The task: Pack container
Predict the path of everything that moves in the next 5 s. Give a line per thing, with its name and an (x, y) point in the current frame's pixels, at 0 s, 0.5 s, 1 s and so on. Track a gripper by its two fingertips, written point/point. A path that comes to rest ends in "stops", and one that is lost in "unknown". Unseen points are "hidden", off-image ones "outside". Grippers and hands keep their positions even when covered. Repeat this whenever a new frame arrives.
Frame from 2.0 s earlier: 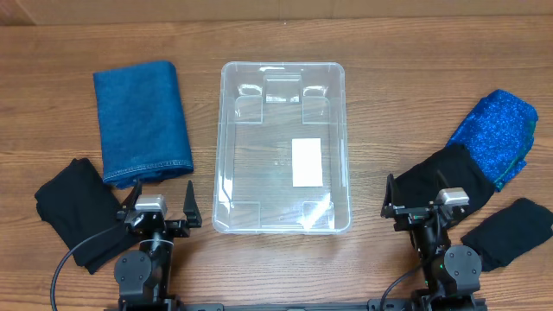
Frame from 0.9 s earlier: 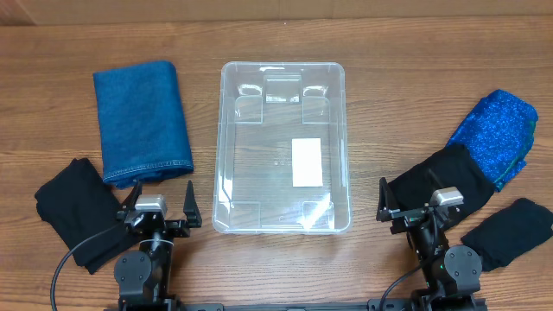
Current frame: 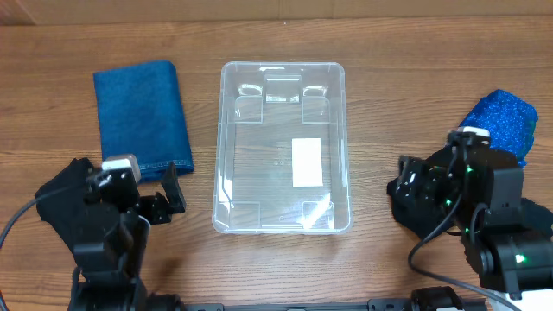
medium folded black garment: (439, 192) (439, 192) (439, 192) (431, 185) (425, 158) (344, 142) (263, 127) (264, 148) stops
robot's right gripper: (402, 161)/(450, 167) (465, 177)/(489, 214) (445, 185)/(465, 216) (435, 195)/(439, 203) (434, 117)/(435, 118) (285, 112)/(286, 112) (258, 124)/(260, 123) (267, 138)/(275, 135) (273, 122)/(310, 110) (491, 104)/(523, 144) (520, 229)/(518, 274)

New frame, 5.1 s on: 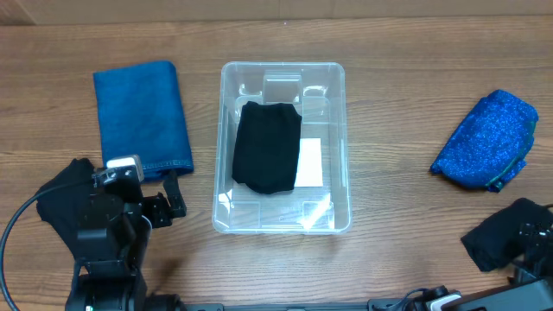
clear plastic container: (283, 148) (283, 148) (283, 148) (283, 148) (283, 148) (288, 148) (297, 149) stops
small folded black garment: (508, 234) (507, 232) (496, 218) (407, 134) (335, 93) (311, 117) (318, 130) stops
sparkly blue garment: (486, 141) (486, 141) (486, 141) (485, 140) (484, 140) (484, 140) (484, 140) (484, 140) (483, 139) (474, 126) (439, 118)
robot's right gripper: (517, 234)/(512, 278) (500, 232)/(494, 269) (481, 229)/(480, 235) (470, 146)/(473, 151) (306, 120)/(311, 119) (310, 132)/(316, 133) (299, 126)/(338, 130) (530, 101)/outside (487, 150)/(504, 185) (474, 155)/(475, 159) (389, 83)/(392, 84)

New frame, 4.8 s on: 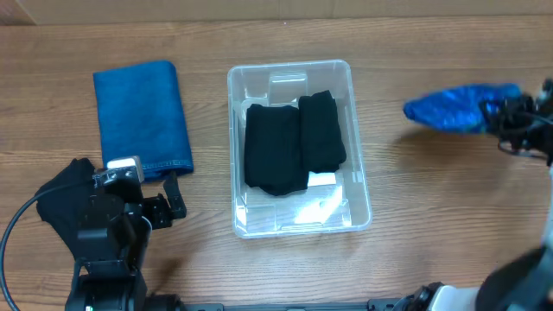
sparkly blue garment: (464, 108) (401, 132) (338, 156) (276, 181) (281, 181) (283, 180) (283, 179) (279, 179) stops
robot's left gripper: (123, 182)/(173, 174) (124, 184)/(174, 176) (124, 186)/(174, 178) (124, 186)/(174, 178) (124, 186)/(174, 178) (124, 186)/(174, 178) (124, 186)/(174, 178) (124, 186)/(174, 178) (86, 201)/(137, 180) (23, 206)/(50, 157) (49, 276)/(54, 229)
robot's right gripper: (482, 106)/(484, 109) (288, 157)/(291, 156) (270, 182)/(273, 181) (290, 199)/(309, 188) (283, 177)/(297, 168) (287, 182)/(305, 171) (364, 123)/(402, 129) (366, 170)/(388, 171) (396, 164)/(430, 174) (411, 161)/(444, 176) (410, 160)/(444, 176)

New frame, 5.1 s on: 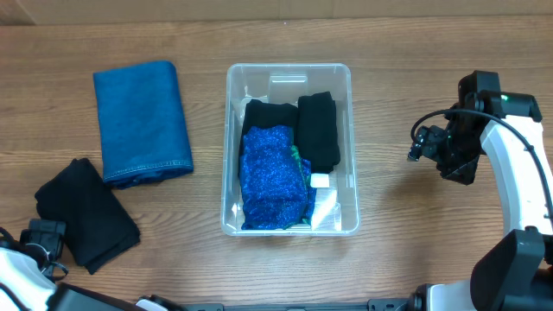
clear plastic container: (290, 149) (290, 149) (290, 149) (290, 149) (290, 149) (290, 149) (290, 149) (290, 149) (285, 147) (279, 144) (273, 142)
medium folded black garment: (270, 144) (270, 144) (270, 144) (270, 144) (270, 144) (270, 144) (270, 143) (270, 143) (266, 139) (262, 136) (258, 132)
sparkly blue garment: (276, 179) (276, 179) (276, 179) (276, 179) (276, 179) (276, 179) (275, 179) (275, 179) (268, 175) (260, 171) (253, 167)
large folded black garment: (86, 215) (90, 207) (93, 197) (171, 106) (282, 133) (307, 155) (309, 167) (312, 180) (307, 177) (302, 174) (296, 171)
robot's left gripper: (52, 277)/(59, 231) (67, 227)/(77, 200) (90, 205)/(90, 203) (128, 105)/(128, 104) (289, 146)/(290, 145) (312, 165)/(314, 163) (309, 141)/(310, 141) (303, 190)/(303, 190) (286, 181)/(286, 181) (280, 168)/(283, 168) (77, 144)/(115, 109)

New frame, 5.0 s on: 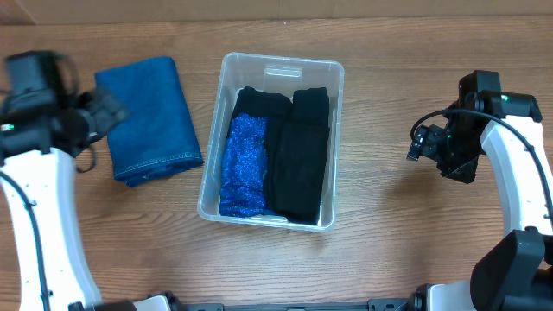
folded blue jeans: (147, 121) (147, 121) (148, 121) (159, 110) (167, 89) (289, 89) (289, 110) (280, 132) (275, 135) (272, 135) (270, 135)
robot's left gripper: (77, 144)/(115, 109) (102, 156)/(125, 132) (117, 133)/(132, 116) (146, 127)/(147, 126) (119, 67)/(121, 67) (270, 88)/(271, 88) (288, 91)/(288, 91) (223, 132)/(246, 127) (255, 131)/(255, 131) (247, 193)/(247, 193) (249, 125)/(249, 125)

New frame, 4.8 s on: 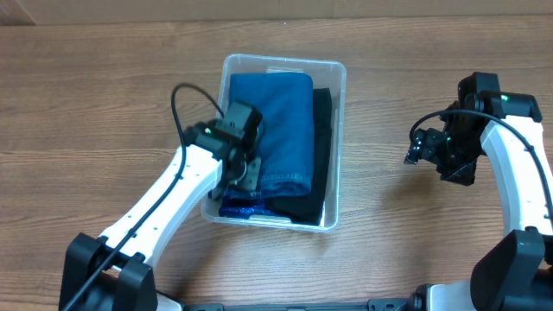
robot's left gripper: (242, 181)/(242, 181) (295, 165)/(295, 165) (295, 194)/(295, 194) (179, 120)/(233, 122) (117, 131)/(164, 113) (119, 132)/(166, 114) (120, 111)/(169, 102) (120, 191)/(175, 188) (128, 226)/(181, 223) stops
robot's right gripper: (407, 163)/(442, 177) (407, 162)/(442, 176) (407, 163)/(442, 177) (389, 150)/(429, 161) (359, 113)/(398, 119) (339, 107)/(372, 109) (373, 75)/(415, 80) (401, 162)/(449, 162) (399, 201)/(445, 203) (400, 171)/(449, 167) (395, 177)/(441, 173)

